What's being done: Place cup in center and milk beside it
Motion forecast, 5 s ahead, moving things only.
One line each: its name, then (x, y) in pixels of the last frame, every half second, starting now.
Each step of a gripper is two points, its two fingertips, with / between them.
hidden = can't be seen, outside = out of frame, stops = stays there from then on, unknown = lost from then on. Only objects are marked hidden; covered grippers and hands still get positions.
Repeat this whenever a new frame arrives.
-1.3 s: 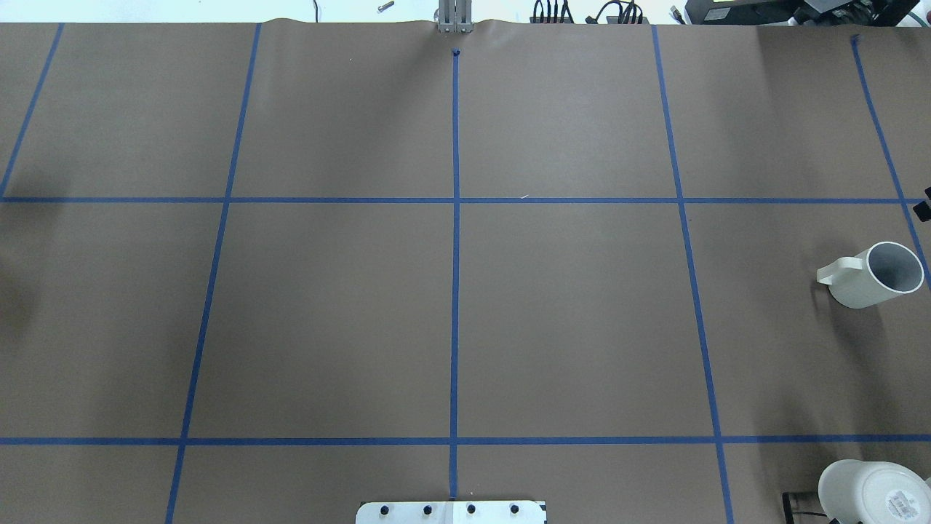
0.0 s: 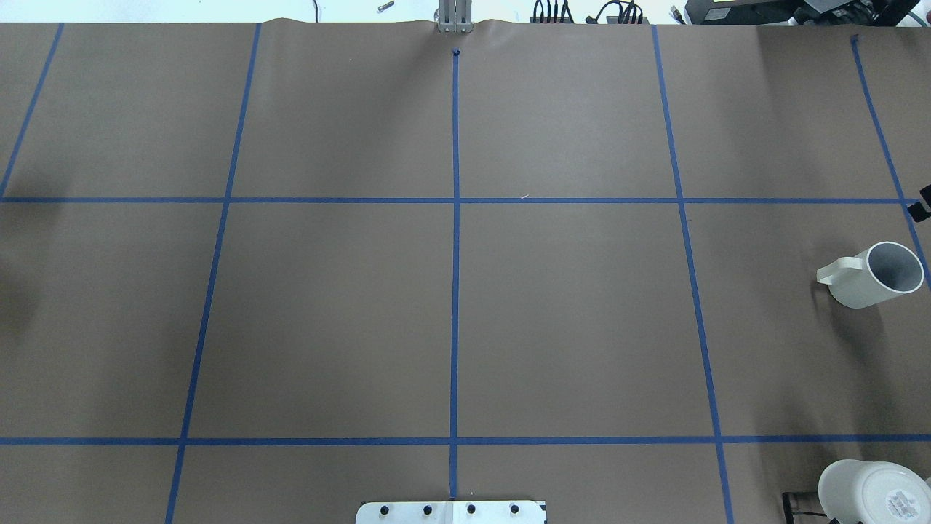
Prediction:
white mug: (873, 275) (873, 275) (873, 275) (873, 275) (873, 275) (873, 275) (873, 275) (873, 275) (852, 260) (737, 217) (560, 166)
robot's right gripper: (915, 215)/outside (909, 217)/outside (907, 217)/outside (910, 229)/outside (913, 240)/outside (901, 242)/outside (886, 257)/(930, 245) (885, 268)/(919, 259) (892, 261)/(894, 260) (769, 199)/(771, 198) (577, 149)/(579, 148)

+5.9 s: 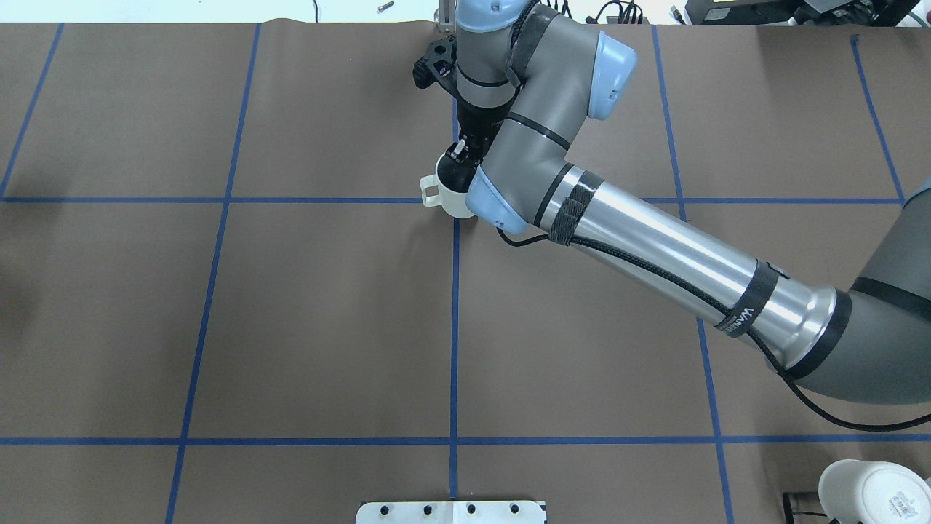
robot's right gripper: (480, 166)/(482, 164) (476, 173)/(477, 171) (458, 174)/(477, 160) (487, 142)/(530, 115) (615, 155)/(662, 129) (636, 158)/(685, 131) (641, 161)/(689, 134) (644, 162)/(692, 135) stops

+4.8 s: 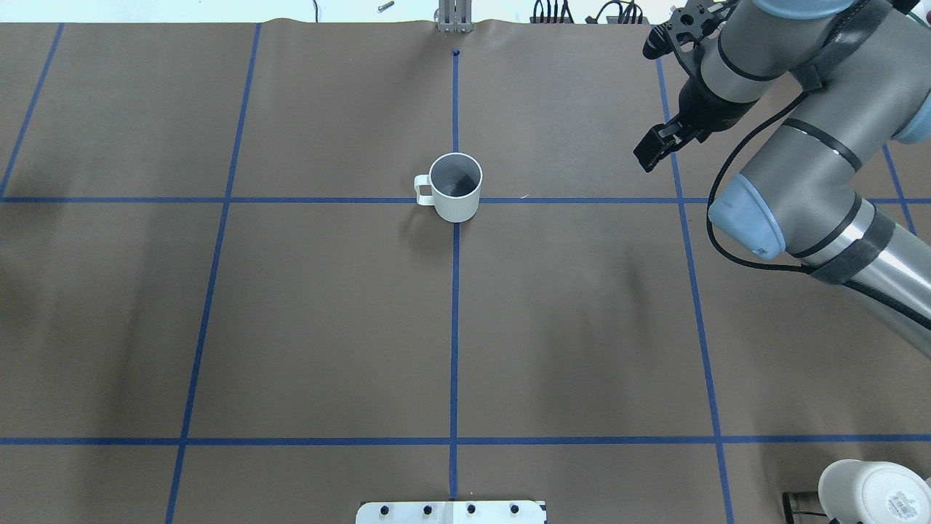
blue and white milk carton: hidden hidden hidden hidden hidden (239, 125) (331, 124) (377, 123) (389, 126) stops
robot's left gripper: outside outside outside outside outside (133, 108)/(172, 106) (325, 120)/(361, 116) (364, 114)/(398, 111) (375, 125)/(409, 123) (371, 122)/(420, 118) (346, 87)/(406, 81)
robot's right gripper: (646, 166)/(694, 139) (647, 170)/(695, 142) (647, 171)/(695, 144) (648, 171)/(696, 143) (709, 169)/(760, 144) (840, 189)/(897, 172) outside stops

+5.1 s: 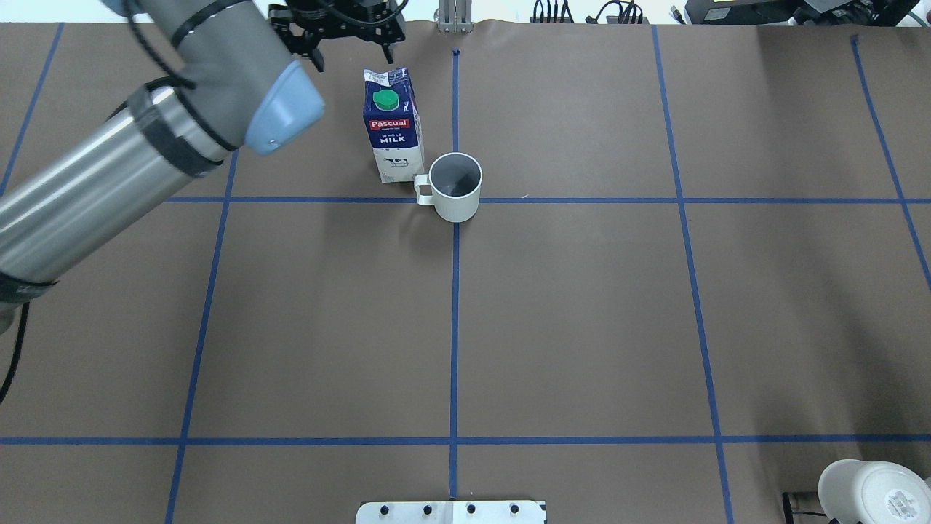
robot's left gripper: (330, 88)/(391, 82) (127, 114)/(194, 120) outside outside outside outside outside stops

